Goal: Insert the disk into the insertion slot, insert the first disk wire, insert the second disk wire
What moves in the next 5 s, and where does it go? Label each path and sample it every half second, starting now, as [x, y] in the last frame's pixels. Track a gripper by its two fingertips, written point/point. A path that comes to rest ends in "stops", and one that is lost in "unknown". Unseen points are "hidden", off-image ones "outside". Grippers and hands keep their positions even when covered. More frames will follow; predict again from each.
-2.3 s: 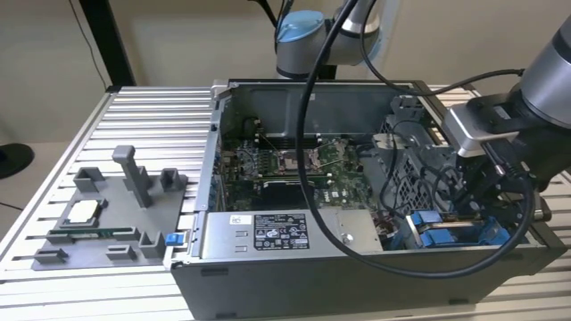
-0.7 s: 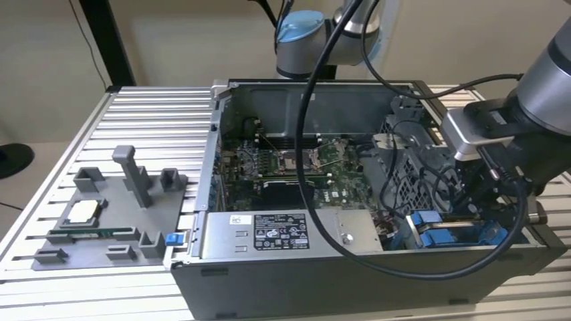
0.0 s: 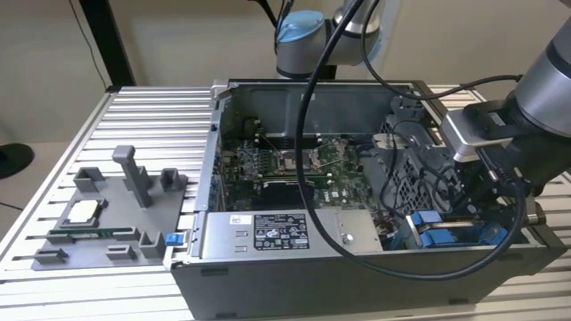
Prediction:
gripper: [461, 206]/[461, 206] [461, 206]/[461, 206] [461, 206]/[461, 206] [461, 206]/[461, 206] [460, 206]/[460, 206] [459, 208]/[459, 208] [458, 209]/[458, 209] [450, 175]/[481, 232] [455, 167]/[488, 225] [459, 161]/[493, 219] [462, 156]/[497, 215]

